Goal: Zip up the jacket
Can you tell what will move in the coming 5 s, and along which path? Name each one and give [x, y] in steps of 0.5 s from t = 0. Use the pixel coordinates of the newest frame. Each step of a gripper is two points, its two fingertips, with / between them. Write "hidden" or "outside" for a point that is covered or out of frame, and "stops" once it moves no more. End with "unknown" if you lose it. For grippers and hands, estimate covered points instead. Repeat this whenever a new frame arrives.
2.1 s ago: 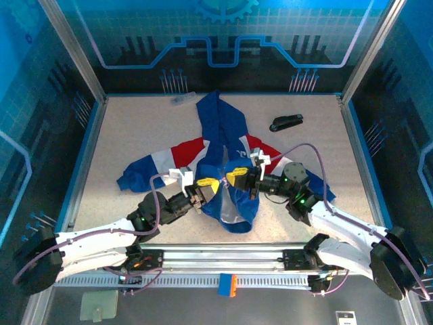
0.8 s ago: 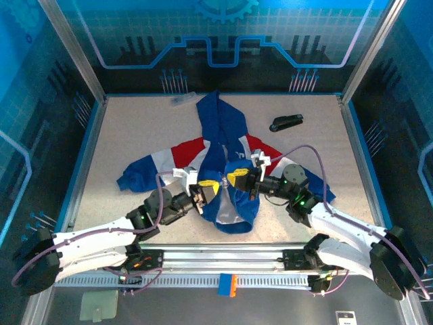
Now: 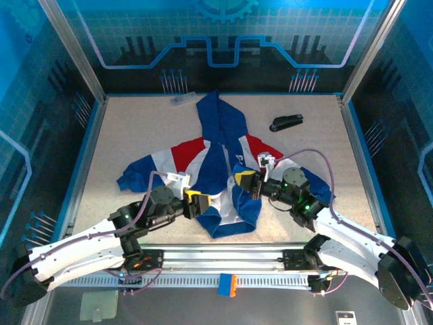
robot's left gripper: [200, 194]/[210, 197] [224, 187]/[232, 194] [227, 183]/[232, 190] [228, 187]/[228, 187] [223, 190]/[223, 190] [213, 189]/[221, 197] [180, 200]/[188, 199] [184, 212]/[191, 210] [193, 213]/[196, 211] [194, 209]/[197, 207] [196, 213]/[199, 211]
robot's right gripper: [237, 175]/[237, 175] [234, 176]/[234, 176] [233, 176]/[233, 176] [231, 176]/[231, 175] [229, 177]/[230, 177] [228, 179]/[228, 179] [233, 184]/[234, 183] [236, 200]/[237, 200] stops

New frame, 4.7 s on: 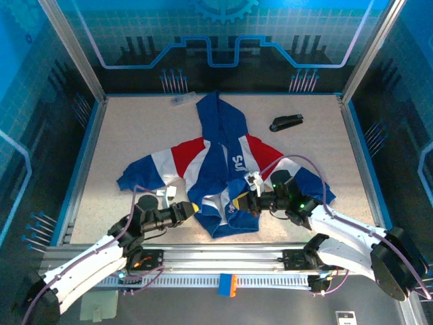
robot's left gripper: [194, 211]/[198, 208] [198, 213]/[201, 211] [198, 211]/[201, 209] [199, 211]/[201, 210] [203, 203]/[203, 203] [213, 186]/[213, 186] [218, 183]/[218, 183] [216, 182]/[216, 182] [214, 184]/[214, 184] [215, 196]/[215, 196] [212, 206]/[218, 205]
robot's right gripper: [234, 201]/[234, 201] [232, 200]/[233, 200] [232, 200]/[232, 200] [231, 200]/[231, 200] [230, 198]/[230, 198] [226, 193]/[227, 193] [227, 189]/[227, 188] [228, 183]/[228, 183] [229, 183]/[229, 183] [234, 193]/[234, 193] [237, 209]/[237, 209]

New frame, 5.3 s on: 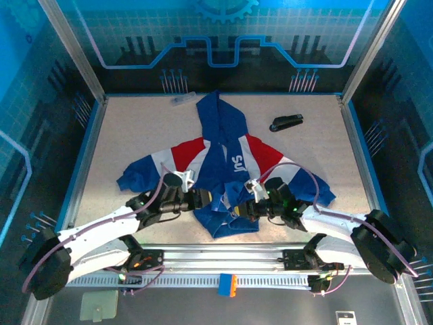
robot's left gripper: [205, 198]/[211, 197] [208, 203]/[213, 203] [209, 206]/[214, 205] [215, 205]/[215, 205] [224, 196]/[224, 196] [226, 195]/[226, 195] [221, 192]/[221, 192] [221, 190]/[221, 190] [223, 191]/[223, 191] [222, 189]/[222, 189] [220, 188]/[220, 188]
robot's right gripper: [236, 209]/[236, 209] [233, 205]/[234, 205] [233, 206]/[233, 205] [232, 205]/[233, 205] [232, 202]/[233, 202] [235, 193]/[236, 193] [234, 190]/[234, 190] stops

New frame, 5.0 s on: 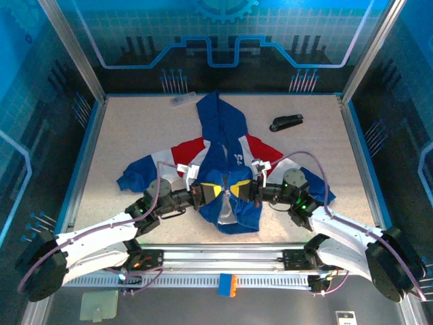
robot's right gripper: [232, 188]/[232, 188] [232, 187]/[232, 187] [231, 187]/[231, 187] [230, 186]/[231, 186] [230, 182]/[231, 182] [231, 180]/[231, 179] stops

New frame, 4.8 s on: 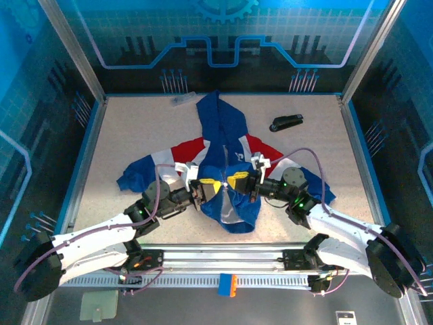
robot's left gripper: [220, 183]/[220, 183] [220, 183]/[220, 183] [220, 187]/[220, 187] [219, 190]/[221, 191] [206, 189]/[212, 193] [213, 191]/[217, 190] [219, 188]/[220, 188] [221, 189]/[221, 189] [218, 191]/[218, 191] [217, 196]/[217, 196] [214, 201]/[214, 201]
robot's right gripper: [229, 178]/[229, 178] [228, 177]/[228, 177] [228, 181]/[228, 181] [228, 182]/[228, 182] [228, 182]/[228, 181] [228, 181]/[228, 181] [228, 181]/[228, 181] [228, 181]/[229, 181] [227, 183]/[228, 183] [225, 187]/[225, 187] [225, 190]/[228, 187]

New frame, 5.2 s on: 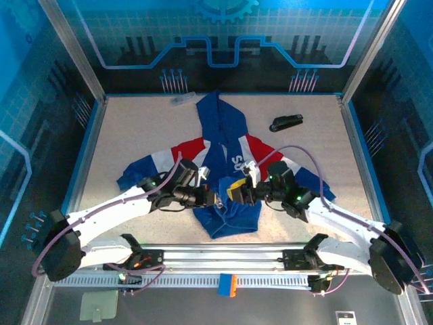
robot's left gripper: [215, 201]/[215, 201] [217, 196]/[217, 196] [217, 197]/[217, 197] [217, 197]/[217, 197] [217, 196]/[217, 196] [214, 199]/[214, 199] [214, 201]/[214, 201] [211, 203]/[213, 203] [203, 201]/[212, 200] [207, 205]/[213, 204] [207, 205]/[212, 204]
robot's right gripper: [228, 191]/[232, 187] [225, 209]/[228, 198] [223, 208]/[226, 198] [218, 207]/[222, 197] [222, 199]/[223, 198] [224, 199]/[224, 199] [223, 197]/[223, 196] [220, 201]/[220, 201] [219, 204]/[219, 204] stops

